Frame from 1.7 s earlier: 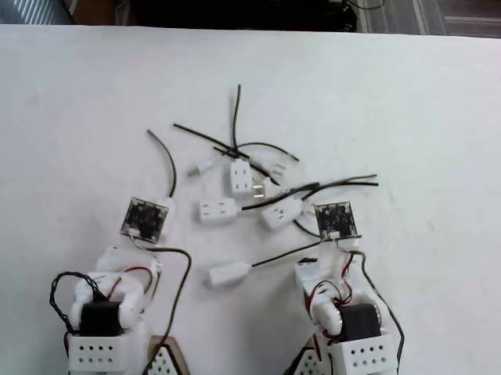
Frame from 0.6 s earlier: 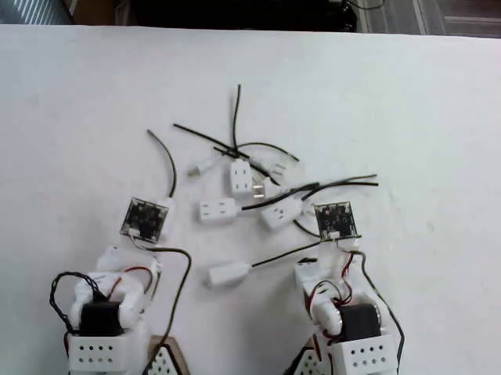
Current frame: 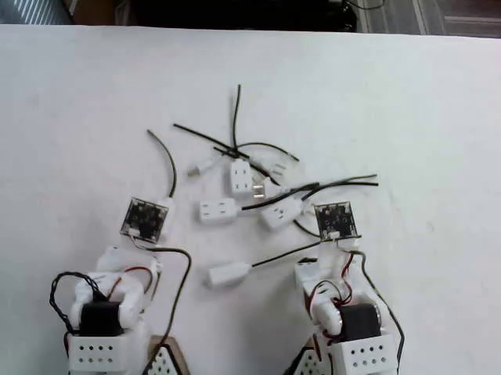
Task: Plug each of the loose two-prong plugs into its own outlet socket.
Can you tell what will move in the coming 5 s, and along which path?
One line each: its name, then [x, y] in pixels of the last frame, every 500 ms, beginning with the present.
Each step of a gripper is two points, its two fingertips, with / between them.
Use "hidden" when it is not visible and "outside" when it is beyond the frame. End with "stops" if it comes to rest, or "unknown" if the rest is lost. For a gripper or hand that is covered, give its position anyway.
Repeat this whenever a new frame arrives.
white outlet socket with black cord: [297, 204] [297, 204] [297, 204] [297, 204] [297, 204] [293, 203] [288, 204] [284, 203] stops
left gripper: [141, 254]/[146, 255] [138, 240]/[144, 241] [137, 230]/[142, 231] stops
right gripper: [307, 258]/[312, 257] [312, 236]/[317, 236] [316, 215]/[322, 215] [315, 202]/[322, 201] [293, 208]/[305, 204] [273, 210]/[290, 202] [265, 213]/[287, 200] [279, 211]/[299, 195] [291, 208]/[306, 193] [294, 207]/[306, 194] [295, 206]/[304, 197]

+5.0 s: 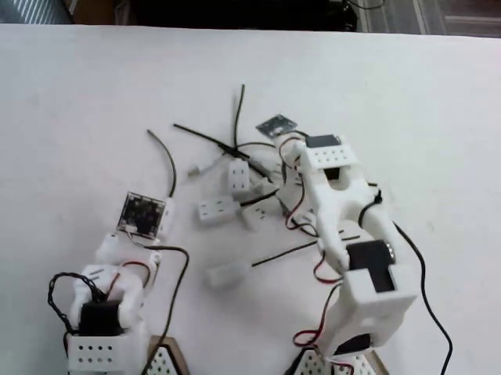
white two-prong plug with black cord: [282, 189] [328, 183] [374, 176] [378, 196] [372, 215] [369, 212] [368, 211] [372, 208] [370, 202] [332, 192] [255, 179]
white two-prong plug with black cord: [227, 154] [221, 146] [214, 138] stops
white two-prong plug with black cord: [291, 186] [298, 185] [305, 185] stops
white outlet socket with black cord: [236, 204] [228, 196] [220, 188] stops
left gripper: [139, 233]/[144, 234] [139, 233]/[144, 234] [139, 233]/[144, 234] [139, 233]/[144, 234] [139, 233]/[144, 234] [139, 233]/[144, 234] [139, 233]/[144, 234] [139, 233]/[144, 234] [138, 228]/[144, 229] [136, 198]/[141, 199] [145, 162]/[150, 163]
right gripper: [295, 206]/[304, 197] [335, 199]/[345, 193] [376, 192]/[386, 188] [379, 214]/[389, 210] [371, 233]/[382, 226] [366, 232]/[381, 222] [366, 231]/[380, 221] [372, 227]/[382, 220] [370, 219]/[381, 214] [327, 210]/[339, 206] [249, 201]/[263, 199]

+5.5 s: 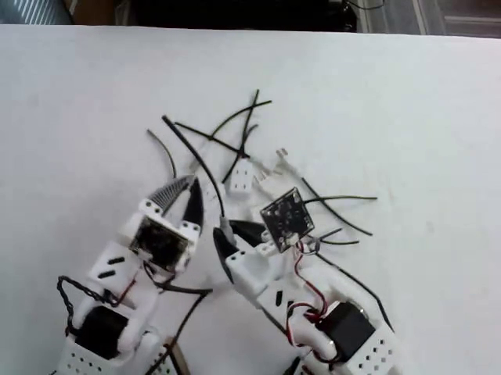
white two-prong plug with black cord: [220, 205] [231, 212] [243, 220] [296, 192] [328, 176] [330, 176] [336, 176] [336, 176] [339, 176] [342, 176] [322, 183]
white outlet socket with black cord: [249, 267] [249, 267] [249, 267] [249, 267] [249, 267] [248, 263] [244, 253] [244, 253] [245, 240] [245, 227] [245, 227]
white outlet socket with black cord: [289, 209] [289, 209] [289, 209] [289, 209] [289, 209] [289, 209] [289, 209] [289, 209] [287, 205] [285, 201] [283, 197]
left gripper: [192, 176]/[197, 178] [208, 191]/[212, 194] [224, 205]/[227, 209] [207, 225]/[213, 245] [199, 243]/[207, 274] [202, 246]/[210, 275] [203, 234]/[212, 245] [213, 239]/[220, 270] [222, 234]/[230, 258] [231, 230]/[240, 245] [216, 221]/[225, 236]
right gripper: [217, 227]/[229, 220] [222, 229]/[234, 221] [226, 230]/[238, 223] [273, 192]/[285, 193] [300, 170]/[314, 175] [302, 171]/[316, 175] [309, 170]/[323, 174] [309, 170]/[323, 174] [312, 169]/[326, 175] [316, 169]/[329, 175] [297, 182]/[311, 185]

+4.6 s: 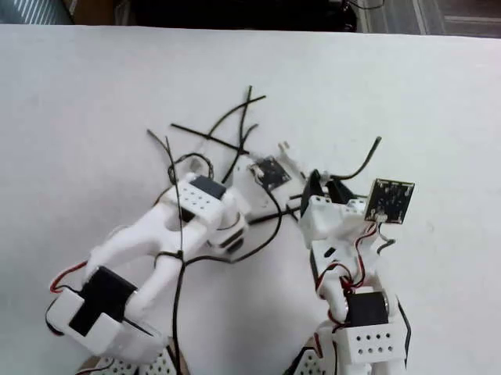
white two-prong plug with black cord: [343, 176] [317, 185] [290, 194] [240, 217] [213, 223] [214, 223] [215, 221] [216, 220] [221, 230] [225, 239] [224, 231]
left gripper: [233, 229]/[242, 243] [212, 219]/[220, 234] [190, 209]/[199, 226] [168, 222]/[175, 230] [160, 227]/[165, 232] stops
right gripper: [316, 169]/[330, 175] [293, 185]/[307, 187] [269, 201]/[284, 200] [228, 228]/[243, 222] [208, 237]/[224, 230] [208, 235]/[224, 228] [209, 234]/[225, 227] [210, 235]/[226, 228] [215, 243]/[230, 236] [219, 247]/[233, 241] [218, 239]/[232, 233]

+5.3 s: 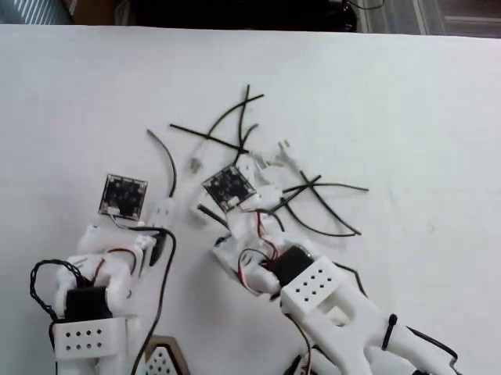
white two-prong plug with black cord: [227, 229] [228, 235] [222, 244] [220, 248] [226, 239] [234, 229] [230, 233] [227, 236] [224, 240] [222, 245] [219, 244]
white outlet socket with black cord: [249, 230] [249, 230] [250, 232] [253, 235] stops
right gripper: [220, 238]/[234, 233] [218, 242]/[233, 236] [220, 252]/[234, 245] [222, 259]/[236, 251] [226, 250]/[240, 243] [227, 235]/[242, 231] [225, 240]/[239, 235] [222, 244]/[237, 239] [220, 249]/[234, 243] [219, 255]/[233, 248] [219, 255]/[233, 248]

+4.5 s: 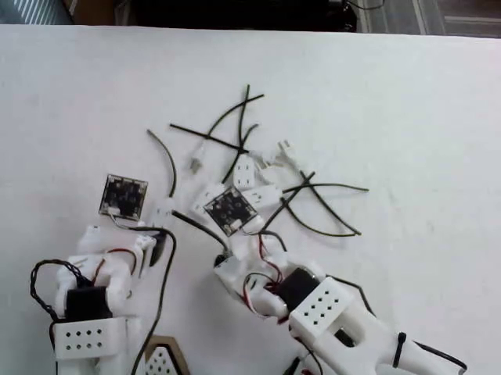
white two-prong plug with black cord: [222, 245] [219, 244] [217, 243] [222, 245] [239, 241] [237, 235] [228, 247] [243, 257] [255, 259] [256, 256] [253, 256]
white outlet socket with black cord: [256, 237] [256, 237] [255, 237] [259, 239] [277, 245] stops
left gripper: [160, 227]/[165, 232] [160, 227]/[165, 232] [160, 227]/[165, 232] [160, 227]/[165, 232] [159, 225]/[165, 230] [157, 213]/[172, 220] [179, 204]/[213, 216] [183, 215]/[212, 228] [141, 210]/[163, 213] [123, 220]/[131, 223] [123, 220]/[131, 223]
right gripper: [219, 255]/[233, 248] [219, 255]/[233, 248] [218, 255]/[233, 247] [224, 256]/[238, 249] [239, 252]/[253, 246] [232, 239]/[249, 235] [219, 248]/[237, 241] [229, 251]/[245, 244] [245, 257]/[260, 250] [250, 260]/[264, 253] [245, 258]/[260, 252]

